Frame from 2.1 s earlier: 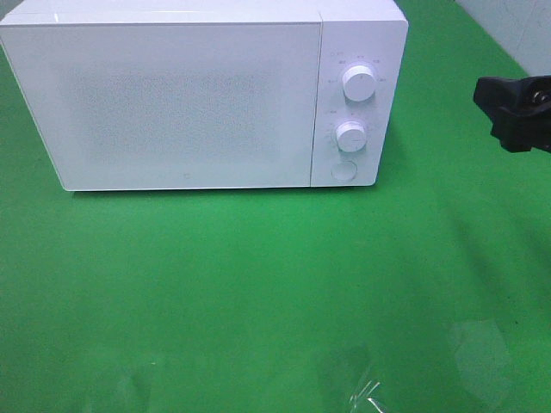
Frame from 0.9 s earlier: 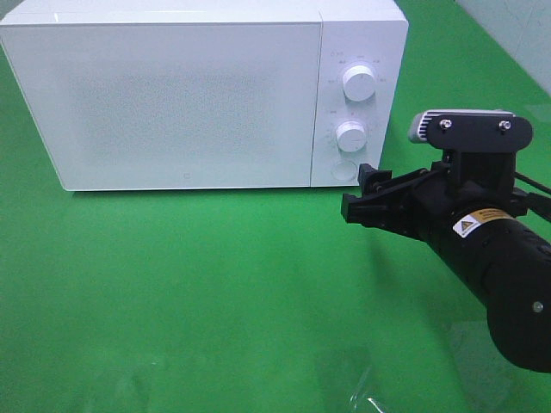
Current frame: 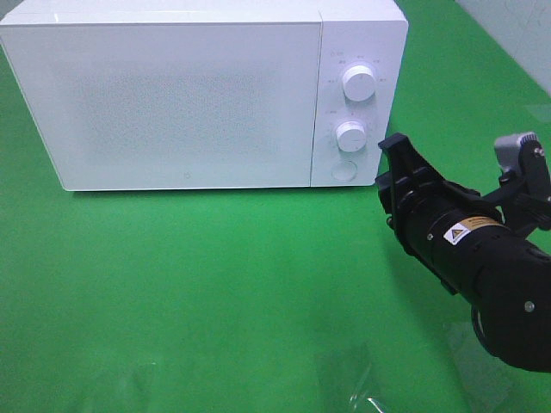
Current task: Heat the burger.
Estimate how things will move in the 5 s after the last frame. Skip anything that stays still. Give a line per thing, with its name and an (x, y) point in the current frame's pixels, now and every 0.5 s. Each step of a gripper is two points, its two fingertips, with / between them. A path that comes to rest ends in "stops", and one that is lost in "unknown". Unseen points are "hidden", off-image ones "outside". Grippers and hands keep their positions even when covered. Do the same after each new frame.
white microwave door: (170, 107) (170, 107) (170, 107) (170, 107) (170, 107) (170, 107) (168, 114) (161, 131) (145, 151) (93, 186) (61, 207)
right gripper: (381, 178)/(384, 182) (369, 193)/(371, 199) (356, 192)/(357, 198) (346, 172)/(347, 178) (344, 165)/(345, 171) (344, 165)/(345, 171) (342, 167)/(343, 172) (342, 167)/(342, 172) (340, 166)/(341, 171) (338, 160)/(338, 166) (334, 169)/(336, 175)

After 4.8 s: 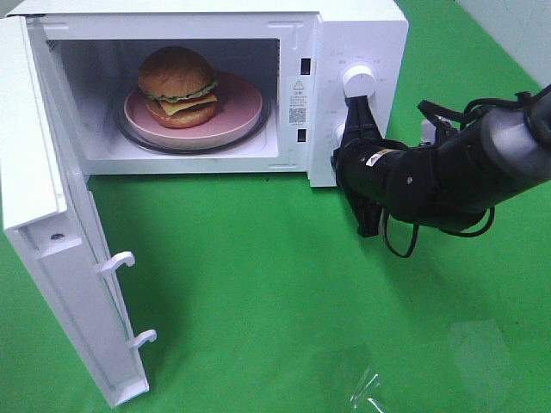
right gripper: (336, 157)/(337, 163) (332, 188)/(334, 193) (349, 211)/(353, 217) (371, 233)/(376, 239) (387, 248)/(394, 255) (381, 240)/(389, 246) (375, 232)/(384, 237) (335, 207)/(342, 215) (286, 179)/(291, 189) (248, 161)/(252, 176) (219, 152)/(222, 172)

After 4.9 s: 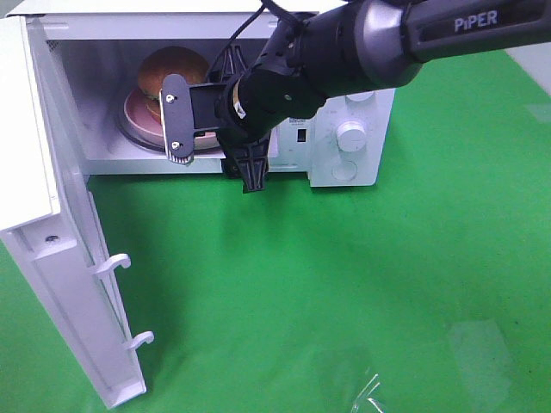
pink plate: (194, 110) (194, 110) (194, 110) (204, 113) (207, 118) (203, 133) (198, 140) (219, 154) (252, 166) (296, 174) (362, 171)
burger with cheese and lettuce: (177, 88) (177, 88) (177, 88) (189, 89) (190, 94) (183, 110) (179, 115) (199, 127) (233, 136) (277, 140) (345, 132)
right gripper: (224, 153)/(227, 172) (205, 147)/(208, 172) (208, 144)/(212, 178) (213, 141)/(215, 160) (214, 144)/(216, 155) (216, 157)/(218, 167) (226, 165)/(227, 176) (253, 178)/(255, 189) (293, 190)/(294, 200) (348, 200)/(350, 211) (426, 198)/(428, 210)

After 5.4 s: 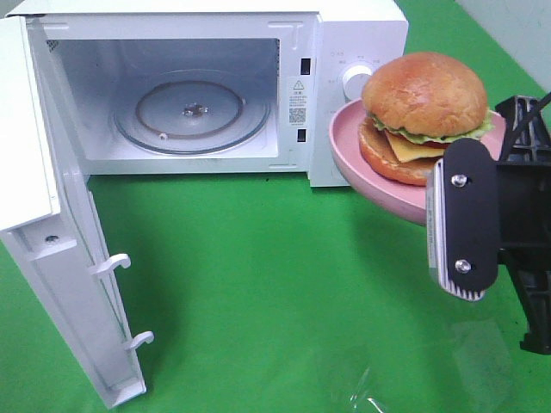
pink plate: (437, 162) (530, 169) hidden hidden hidden hidden hidden hidden hidden (549, 293) (549, 293)
burger with cheese and lettuce: (424, 119) (522, 135) hidden hidden hidden hidden hidden hidden hidden hidden hidden
right gripper: (504, 189)/(505, 202) (549, 200)/(549, 213) outside outside outside (538, 297)/(542, 307) (535, 295)/(538, 312) (531, 287)/(536, 309) (525, 270)/(537, 293) (519, 252)/(538, 277) outside

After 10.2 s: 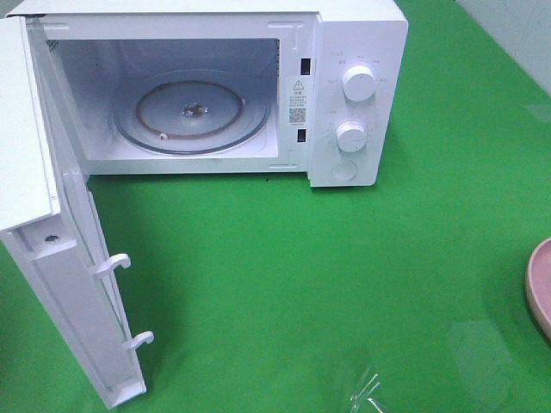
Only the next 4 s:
white microwave door: (59, 208) (59, 208) (59, 208) (81, 191) (117, 162) (154, 133) (170, 117) (170, 109) (170, 107)
left gripper: outside outside outside outside outside (204, 140)/(211, 144) (221, 121)/(228, 124) (249, 96)/(257, 99) (276, 100)/(284, 102)

